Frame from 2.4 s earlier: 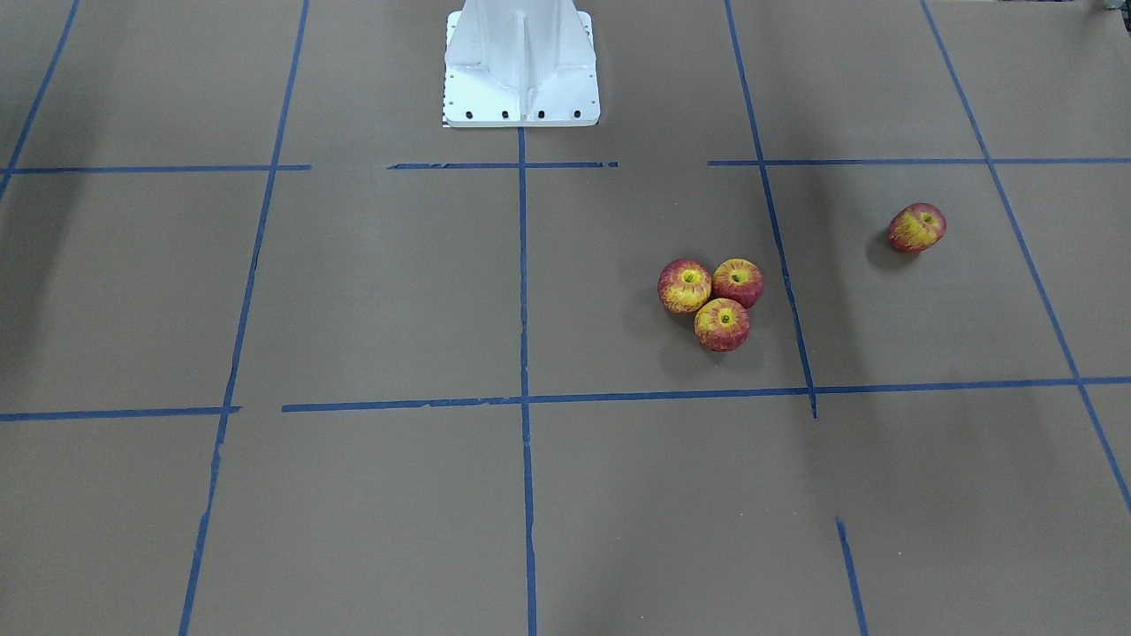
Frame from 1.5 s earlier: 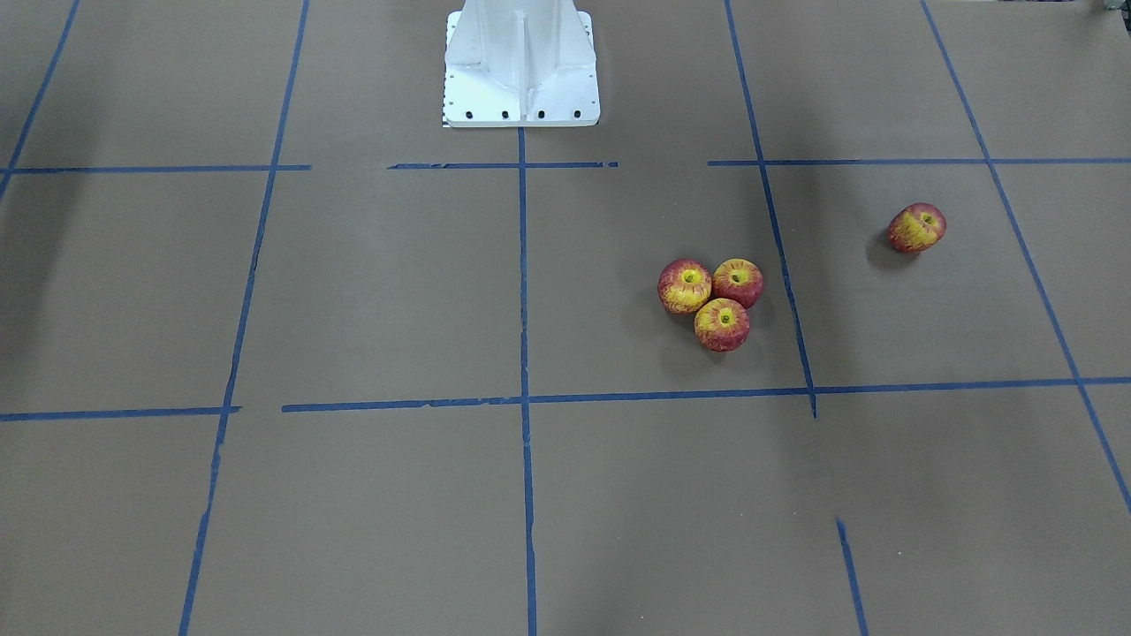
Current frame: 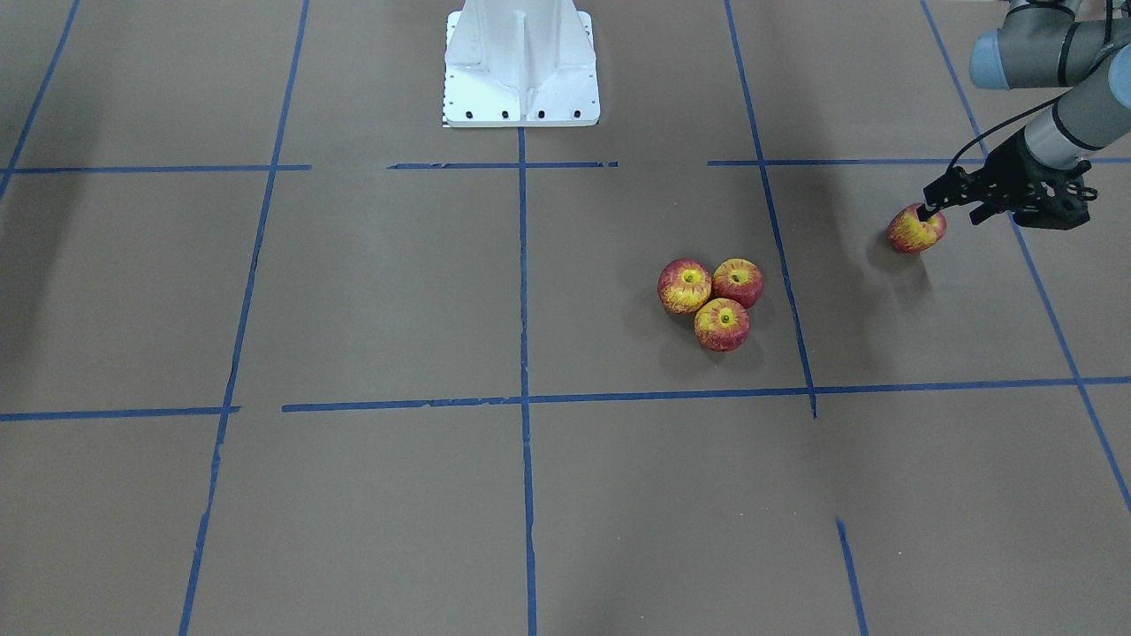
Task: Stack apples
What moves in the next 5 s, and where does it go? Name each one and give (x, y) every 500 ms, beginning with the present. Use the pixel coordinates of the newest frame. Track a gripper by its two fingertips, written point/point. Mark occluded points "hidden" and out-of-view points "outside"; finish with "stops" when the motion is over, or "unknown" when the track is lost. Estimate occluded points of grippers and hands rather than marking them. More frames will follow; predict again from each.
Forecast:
red-yellow apple: (915, 228) (915, 228) (912, 228) (906, 228) (895, 229) (828, 245) (762, 260) (733, 268) stops
robot's left gripper: (968, 222)/(918, 218) (952, 221)/(902, 217) (936, 227)/(886, 222) (930, 234)/(883, 229) (890, 241)/(851, 237) (776, 269)/(731, 270) (745, 274)/(698, 277) (741, 276)/(696, 279) (738, 277)/(693, 280) (736, 279)/(691, 281) (743, 274)/(684, 276)

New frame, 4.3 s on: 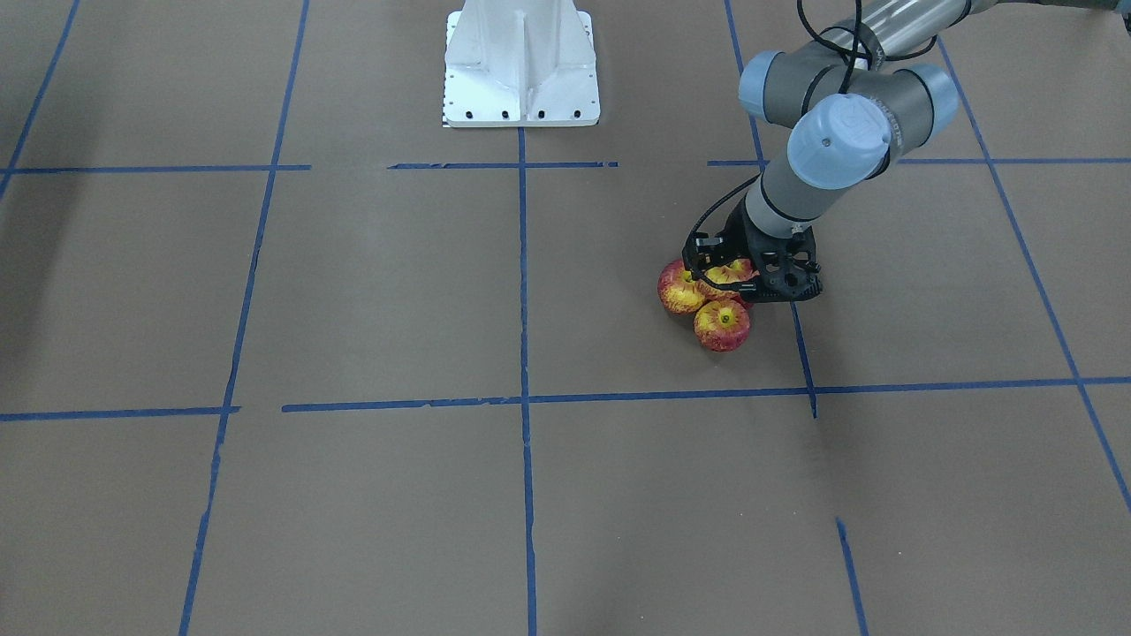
robot's left gripper: (736, 279)/(691, 281) (738, 277)/(687, 279) (755, 261)/(694, 263) (848, 222)/(781, 222) (995, 220)/(923, 214) outside/(1103, 199) outside outside stops

